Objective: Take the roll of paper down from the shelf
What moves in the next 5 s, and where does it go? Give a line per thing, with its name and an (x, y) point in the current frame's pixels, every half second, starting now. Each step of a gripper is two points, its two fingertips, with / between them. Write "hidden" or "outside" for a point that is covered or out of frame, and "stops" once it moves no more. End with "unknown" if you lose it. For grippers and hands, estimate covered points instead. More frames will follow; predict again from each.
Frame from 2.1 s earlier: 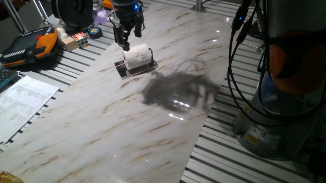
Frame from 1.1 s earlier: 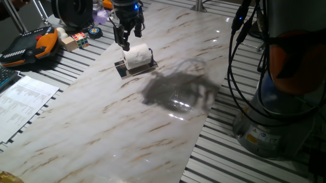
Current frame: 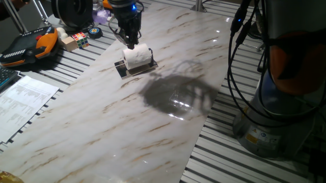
gripper: (131, 49)/(135, 44) (134, 48)/(134, 48) (134, 51)/(134, 51) (136, 53)/(136, 53) (139, 54)/(139, 54) (140, 55)/(140, 55) (140, 54)/(140, 54) (140, 51)/(140, 51) stops

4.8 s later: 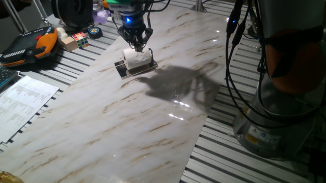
gripper: (139, 51)/(140, 51) (139, 50)/(139, 50) (138, 50)/(138, 50) (139, 50)/(139, 50) (138, 51)/(138, 51) (139, 51)/(139, 51) (138, 49)/(138, 49) (137, 46)/(137, 46) stops

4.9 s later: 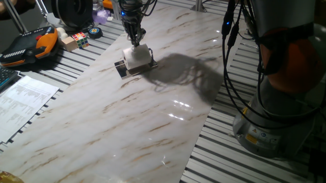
gripper: (135, 44)/(136, 45) (137, 46)/(138, 47) (135, 45)/(137, 46) (135, 45)/(136, 46) (132, 42)/(137, 46) (129, 40)/(136, 49) (130, 43)/(137, 54) (131, 45)/(138, 56) (132, 47)/(138, 58) stops

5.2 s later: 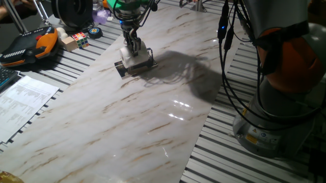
white toilet paper roll: (134, 54) (131, 56) (128, 57) (125, 58) (123, 60) (121, 61) (119, 62) (116, 63) (115, 64) (108, 70) (105, 75)
gripper: (132, 50)/(135, 55) (128, 51)/(132, 57) (125, 52)/(129, 58) (122, 54)/(126, 60) (119, 55)/(123, 61) (118, 56)/(122, 62) (118, 56)/(122, 62) (116, 57)/(121, 62) (111, 60)/(115, 66) (104, 65)/(109, 71) (102, 70)/(108, 75)

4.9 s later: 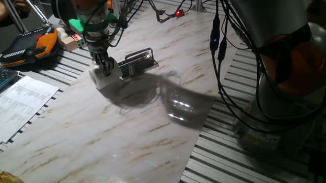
white toilet paper roll: (105, 74) (105, 77) (105, 79) (105, 81) (105, 83) (104, 85) stops
gripper: (102, 69)/(108, 74) (101, 72)/(108, 77) (100, 74)/(109, 78) (101, 76)/(110, 79) (99, 76)/(111, 81) (97, 74)/(112, 81) (100, 65)/(114, 70) (107, 54)/(115, 56) (114, 51)/(114, 51) (115, 49)/(115, 49) (116, 48)/(116, 48)

